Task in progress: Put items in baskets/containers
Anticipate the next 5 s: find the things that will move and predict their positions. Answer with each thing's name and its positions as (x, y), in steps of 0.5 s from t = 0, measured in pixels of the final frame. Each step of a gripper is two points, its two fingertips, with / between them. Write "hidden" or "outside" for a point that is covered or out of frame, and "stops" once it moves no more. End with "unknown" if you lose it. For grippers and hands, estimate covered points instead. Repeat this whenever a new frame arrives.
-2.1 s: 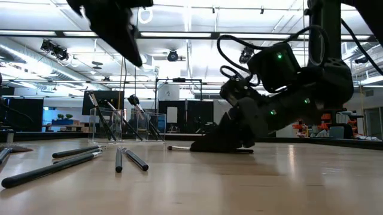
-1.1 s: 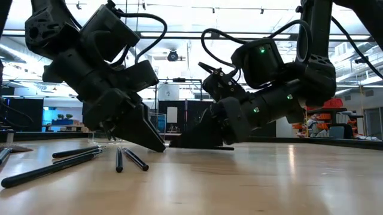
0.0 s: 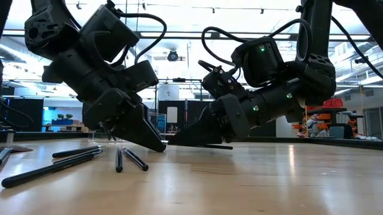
small black makeup brush: (191, 145) (191, 145) (151, 96) (119, 55) (117, 97) (124, 117) stops
black brush with silver ferrule: (134, 159) (134, 159) (134, 159) (134, 159) (134, 159) (134, 159) (134, 159) (134, 159) (135, 156) (158, 152) (158, 152)
slim black makeup brush: (119, 159) (119, 159) (119, 159) (119, 159) (119, 159) (119, 159) (119, 159) (119, 159) (98, 159) (98, 160) (93, 161)
robot's left gripper: (163, 149)/(162, 151) (162, 149)/(162, 149) (123, 112)/(122, 112) (106, 46)/(105, 46) (106, 81)/(105, 81) (115, 95)/(111, 96) (104, 83)/(99, 84) (104, 82)/(99, 83) (104, 82)/(99, 83) (104, 82)/(98, 83) (107, 86)/(103, 86)
robot's right gripper: (171, 141)/(171, 141) (171, 140)/(171, 140) (171, 141)/(172, 142) (172, 145)/(173, 146) (174, 148)/(175, 148) (171, 142)/(172, 144) (129, 121)/(138, 123) (126, 130)/(136, 132) (129, 171)/(137, 166) (149, 166)/(152, 164) (158, 176)/(160, 173)

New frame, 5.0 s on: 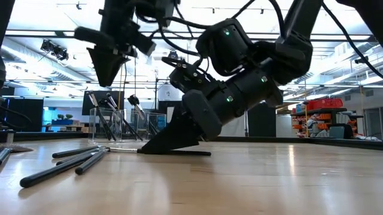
black brush with silver ferrule: (158, 152) (157, 151) (156, 151) (154, 151) (153, 144) (153, 143) (115, 113) (133, 85) (143, 96) (147, 118) (148, 119)
slim black makeup brush: (93, 161) (97, 160) (101, 160) (110, 159) (115, 158) stops
robot's left gripper: (107, 86)/(103, 86) (135, 128)/(129, 131) (125, 146)/(123, 151) (128, 146)/(125, 151) (129, 146)/(126, 150) (127, 148)/(127, 149) (104, 109)/(103, 110) (126, 49)/(125, 49) (128, 84)/(127, 84) (136, 99)/(133, 100) (140, 77)/(134, 80)
robot's right gripper: (158, 176)/(160, 173) (158, 178)/(158, 177) (151, 162)/(151, 162) (145, 150)/(145, 150) (141, 140)/(141, 140) (141, 140)/(141, 140) (144, 150)/(149, 149) (144, 150)/(149, 149) (145, 153)/(150, 152) stops

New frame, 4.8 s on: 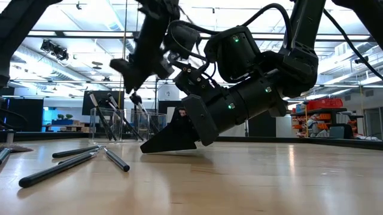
robot's left gripper: (134, 91)/(127, 93) (132, 53)/(128, 52) (125, 42)/(122, 42) (84, 81)/(81, 84) (90, 118)/(90, 119) (95, 130)/(95, 131) (101, 133)/(101, 135) (104, 136)/(104, 137) (106, 144)/(106, 144) (101, 145)/(101, 145) (91, 127)/(92, 127)

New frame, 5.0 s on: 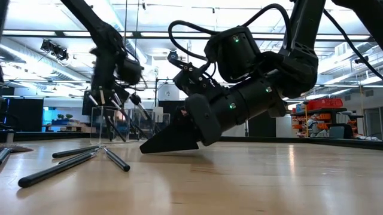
small black makeup brush: (127, 116) (127, 116) (126, 116) (126, 116) (126, 116) (118, 115) stops
black brush with silver ferrule: (150, 119) (150, 119) (150, 119) (150, 119) (150, 119) (134, 118) stops
long fine-tipped black brush: (99, 113) (91, 90) (83, 78) (87, 87) (85, 86) (93, 81) (96, 73) (99, 64) stops
clear acrylic brush holder: (130, 125) (130, 125) (129, 125) (129, 125) (129, 125) (117, 124) stops
robot's left gripper: (91, 127)/(92, 127) (90, 67)/(90, 67) (77, 77)/(77, 76) (80, 85)/(80, 85) (77, 84)/(77, 84) (80, 79)/(79, 79) (92, 64)/(91, 63) (99, 64)/(99, 63) (100, 63)/(99, 63) stops
robot's right gripper: (143, 151)/(147, 150) (140, 140)/(145, 138) (141, 139)/(145, 137) (141, 139)/(145, 137) (141, 69)/(149, 72) (134, 77)/(140, 80) (130, 59)/(136, 62) (132, 66)/(137, 68) (134, 68)/(136, 69) (132, 62)/(134, 64) (132, 62)/(134, 64)

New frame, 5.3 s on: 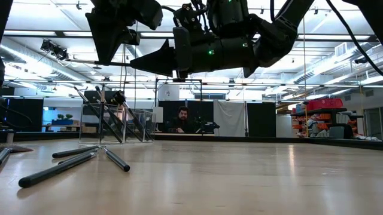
long fine-tipped black brush: (102, 63) (104, 68) (111, 75) (129, 70) (136, 56) (134, 50) (132, 45) (109, 41) (98, 60) (112, 104) (120, 113)
robot's left gripper: (105, 65)/(104, 64) (115, 68)/(111, 66) (107, 63)/(99, 63) (94, 30)/(93, 29) (121, 50)/(119, 49) (121, 51)/(119, 51) (120, 52)/(119, 52) (117, 42)/(117, 42) (82, 44)/(82, 44) (94, 81)/(93, 81) (114, 93)/(108, 96)
robot's right gripper: (133, 63)/(133, 63) (134, 67)/(134, 67) (137, 73)/(138, 73) (155, 67)/(155, 67) (164, 47)/(164, 47) (159, 35)/(159, 35) (160, 39)/(160, 39) (174, 72)/(177, 74) (173, 83)/(179, 86) stops

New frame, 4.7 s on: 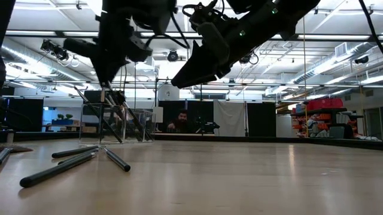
slim black makeup brush: (115, 158) (115, 158) (115, 158) (114, 158) (121, 159) (131, 160) (132, 157) (134, 155) (135, 153) stops
medium black makeup brush: (78, 151) (78, 151) (78, 151) (78, 151) (78, 151) (77, 151) (73, 151) (68, 152) (64, 152) stops
thin black makeup brush: (79, 157) (79, 157) (79, 157) (79, 157) (79, 157) (77, 157) (65, 157) (54, 158) (43, 158) (39, 158) (39, 158)
robot's left gripper: (106, 88)/(104, 88) (104, 82)/(97, 85) (111, 38)/(108, 38) (108, 93)/(105, 93) (107, 101)/(104, 103) (103, 105)/(100, 105) (110, 97)/(107, 95) (104, 101)/(97, 98) (101, 110)/(93, 106) (96, 138)/(84, 139) (95, 153)/(82, 156)
robot's right gripper: (173, 82)/(178, 85) (172, 80)/(177, 84) (142, 92)/(151, 98) (98, 133)/(117, 133) (113, 154)/(131, 152) (107, 111)/(125, 113) (114, 163)/(133, 160) (129, 179)/(131, 178) (102, 159)/(103, 159) (97, 149)/(97, 149) (94, 142)/(95, 142)

